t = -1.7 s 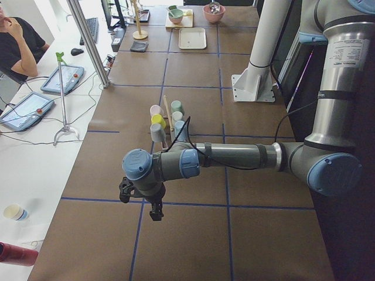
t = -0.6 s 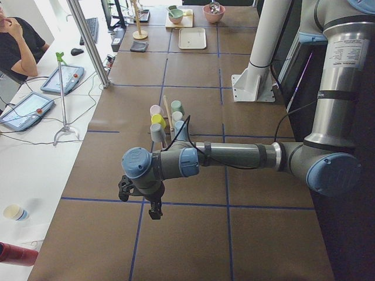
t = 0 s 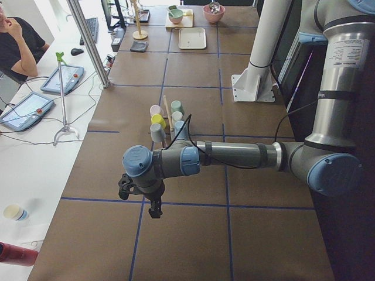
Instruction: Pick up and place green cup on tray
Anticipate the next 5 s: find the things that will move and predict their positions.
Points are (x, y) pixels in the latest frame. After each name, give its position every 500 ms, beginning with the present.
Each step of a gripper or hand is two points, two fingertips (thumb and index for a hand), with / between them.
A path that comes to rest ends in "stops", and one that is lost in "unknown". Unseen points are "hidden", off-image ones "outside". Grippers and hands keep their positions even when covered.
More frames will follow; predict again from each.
cream rectangular tray: (192, 39) (192, 39) (192, 39) (192, 39) (192, 39) (192, 39) (192, 39) (192, 38) (189, 34) (187, 31) (185, 29)
robot's right gripper: (181, 6)/(181, 1) (181, 8)/(182, 4) (187, 19)/(188, 14) (192, 25)/(193, 21) (194, 28)/(195, 23) (196, 30)/(197, 25) (196, 31)/(196, 28) (196, 30)/(196, 29) (196, 30)/(196, 29) (193, 27)/(193, 26) (189, 17)/(189, 17)

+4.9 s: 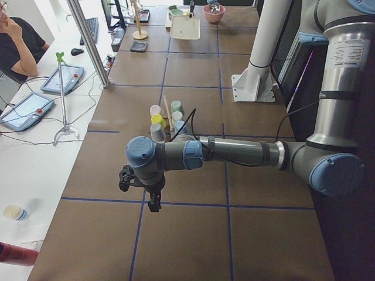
cream rectangular tray: (185, 28) (183, 38) (180, 49) (178, 59) (188, 76) (190, 82) (190, 85) (190, 87) stops
robot's left gripper: (159, 207)/(162, 185) (159, 208)/(162, 185) (159, 207)/(162, 185) (159, 208)/(162, 186) (159, 208)/(162, 186) (160, 209)/(163, 187) (160, 209)/(163, 187) (160, 208)/(162, 186) (157, 205)/(161, 183) (147, 184)/(154, 164) (152, 150)/(161, 133)
robot's right gripper: (190, 18)/(190, 18) (182, 14)/(182, 14) (177, 27)/(177, 27) (185, 48)/(185, 48) (195, 64)/(195, 64) (196, 71)/(196, 70) (196, 71)/(196, 71) (196, 71)/(196, 71) (195, 70)/(195, 67) (191, 62)/(192, 58) (185, 53)/(186, 47)

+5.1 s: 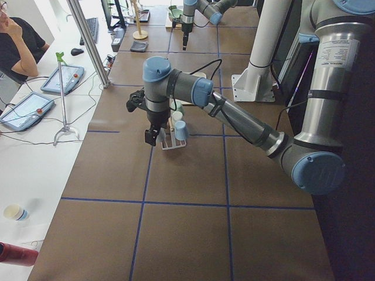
robot's left gripper: (153, 145)/(164, 129) (157, 127)/(171, 118) (161, 111)/(176, 107) (161, 100)/(177, 107) (164, 91)/(178, 103) (174, 86)/(185, 100) (178, 86)/(185, 99) (179, 91)/(185, 103) (179, 97)/(185, 108) (179, 99)/(184, 109) (177, 101)/(183, 112)
robot's right gripper: (184, 52)/(185, 46) (179, 42)/(179, 36) (178, 36)/(177, 29) (179, 32)/(178, 26) (180, 32)/(179, 25) stops

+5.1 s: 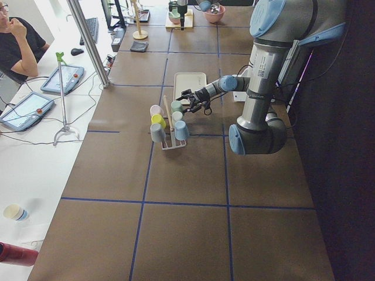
green cup: (178, 108) (178, 108) (177, 108) (175, 107) (173, 105) (172, 104) (174, 105) (176, 105) (177, 104) (178, 103) (178, 100)
hand on the left: (8, 25)/(12, 19) (30, 35)/(33, 35) (41, 39)/(45, 44) (30, 33)/(35, 35) outside outside outside outside outside (16, 40)/(15, 36) (23, 41)/(22, 37)
hand on the right: outside outside outside (29, 65)/(33, 69) outside outside outside outside outside outside (3, 50)/(0, 53)
robot's left gripper: (176, 102)/(182, 112) (175, 105)/(181, 115) (174, 107)/(180, 116) (172, 105)/(176, 113) (169, 104)/(174, 111) (169, 103)/(173, 111) (170, 104)/(174, 112) (173, 104)/(177, 112) (174, 105)/(178, 113) (175, 102)/(179, 109) (175, 97)/(179, 105)

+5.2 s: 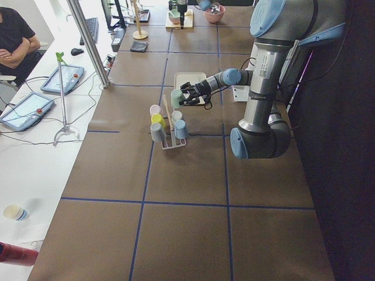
green cup: (178, 98) (175, 89) (176, 81) (178, 74) (179, 67) (180, 65) (181, 65) (182, 66) (182, 70) (182, 75) (182, 77)
robot's left gripper: (175, 96)/(179, 104) (172, 87)/(176, 96) (169, 69)/(173, 79) (170, 63)/(176, 75) (174, 62)/(181, 70) (176, 62)/(183, 65) (175, 65)/(180, 63) (178, 68)/(184, 64) (179, 76)/(185, 71) (179, 78)/(185, 73) (179, 80)/(185, 75)

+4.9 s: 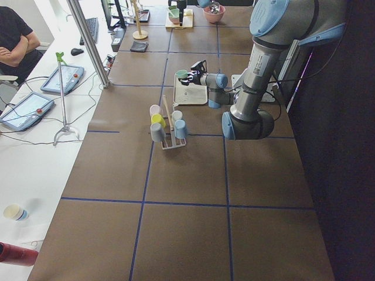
robot's left gripper: (179, 80)/(185, 75) (179, 80)/(185, 75) (179, 80)/(184, 75) (179, 80)/(185, 75) (178, 80)/(186, 74) (178, 73)/(186, 68) (170, 60)/(179, 55) (148, 63)/(159, 56) (126, 87)/(138, 77) (113, 124)/(126, 109) (131, 181)/(141, 162)
robot's right gripper: (181, 27)/(181, 21) (181, 27)/(181, 21) (181, 27)/(182, 22) (182, 28)/(182, 22) (182, 28)/(182, 22) (182, 27)/(183, 22) (182, 26)/(182, 21) (180, 23)/(180, 18) (180, 21)/(180, 16) (180, 21)/(180, 16) (179, 18)/(178, 13)

